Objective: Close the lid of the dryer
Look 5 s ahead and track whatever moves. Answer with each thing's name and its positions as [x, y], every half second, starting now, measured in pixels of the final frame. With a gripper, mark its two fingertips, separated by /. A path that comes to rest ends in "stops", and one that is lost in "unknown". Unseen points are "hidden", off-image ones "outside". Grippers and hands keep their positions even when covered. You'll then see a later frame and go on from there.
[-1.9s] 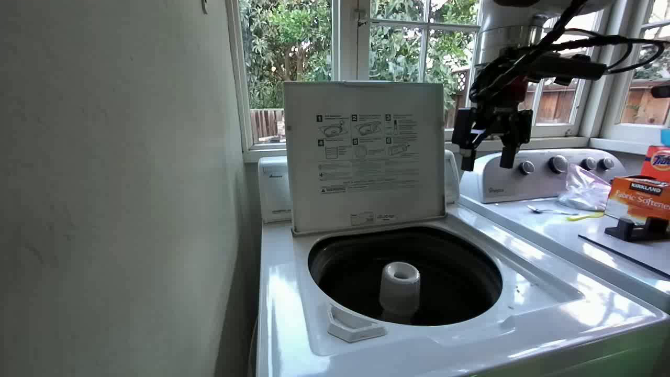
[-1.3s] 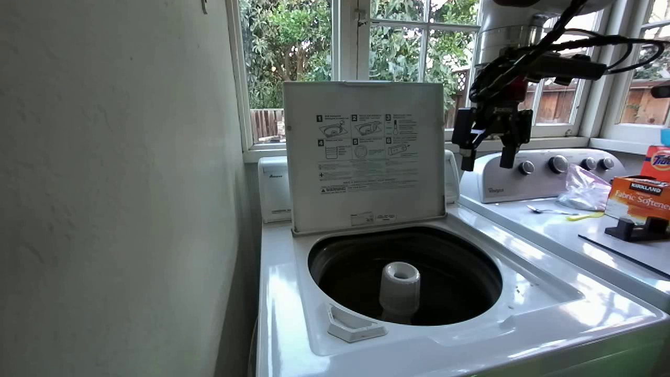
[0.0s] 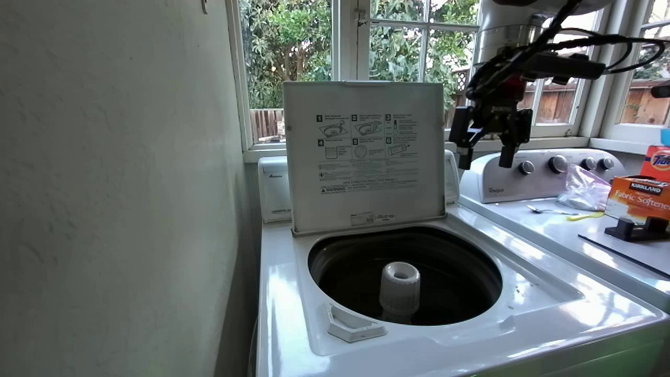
gripper: [502, 168]/[465, 170] [462, 138]/[421, 133] [444, 103]/[408, 95] [425, 80]/[399, 70] [417, 78]/[396, 68] [417, 78]/[397, 68] [414, 82]/[396, 73] [399, 87]/[386, 76] [400, 94]/[386, 84] [408, 88]/[391, 81] [404, 91]/[384, 83]

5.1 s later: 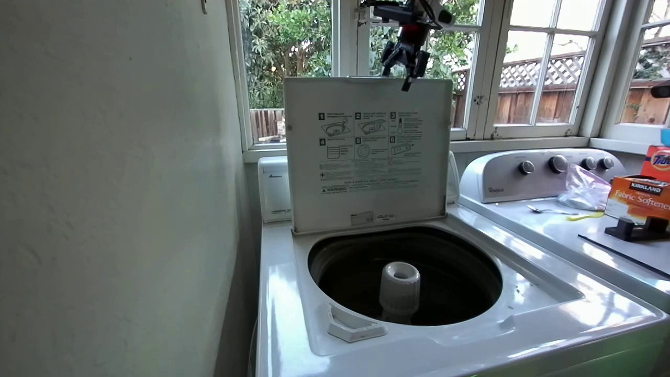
white appliance lid: [370, 153] [373, 152] [376, 152] [379, 153] [379, 153] [379, 153] [380, 154] [381, 154] [382, 155] [384, 157] [386, 159]
gripper: [404, 91]/[383, 82] [412, 88]/[388, 78] [417, 97]/[391, 85] [409, 95]/[384, 76] [406, 98]/[381, 75] [407, 100]/[383, 75] [414, 98]/[389, 72] [414, 95]/[391, 68] [415, 96]/[394, 70] [419, 100]/[398, 75] [420, 105]/[400, 77]

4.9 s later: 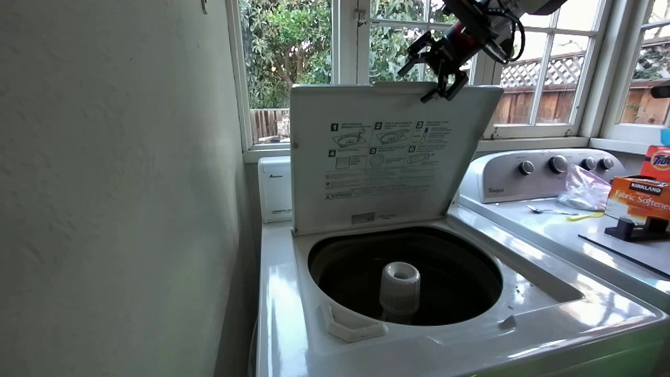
white appliance lid: [385, 158] [388, 161] [392, 167] [393, 171] [395, 176] [397, 180] [399, 187] [400, 191] [401, 198] [403, 211] [405, 224]
gripper: [419, 103]/[399, 77] [423, 110]/[405, 81] [431, 123]/[411, 94] [437, 134]/[417, 104] [440, 137]/[419, 108] [447, 150]/[426, 120] [456, 175]/[434, 140] [455, 172]/[435, 135] [460, 184]/[437, 147] [480, 216]/[445, 178] [487, 237]/[449, 200]

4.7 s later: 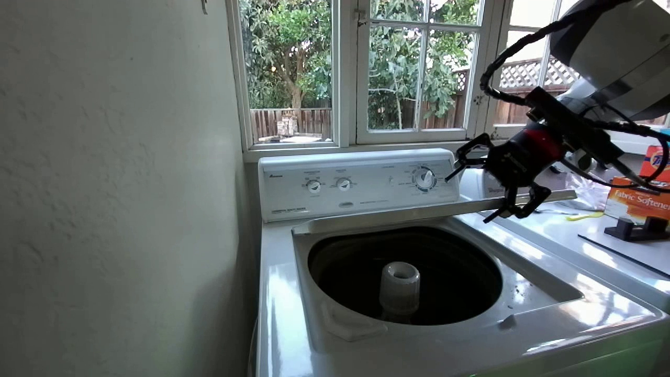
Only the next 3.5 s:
white appliance lid: [404, 216] [405, 229] [406, 242] [407, 253] [407, 263] [407, 269] stops
gripper: [481, 222]/[446, 184] [490, 245]/[450, 208] [495, 270]/[452, 233] [499, 291]/[454, 254] [506, 274]/[459, 245] [518, 246]/[468, 225] [530, 191]/[474, 181] [539, 149]/[480, 147]

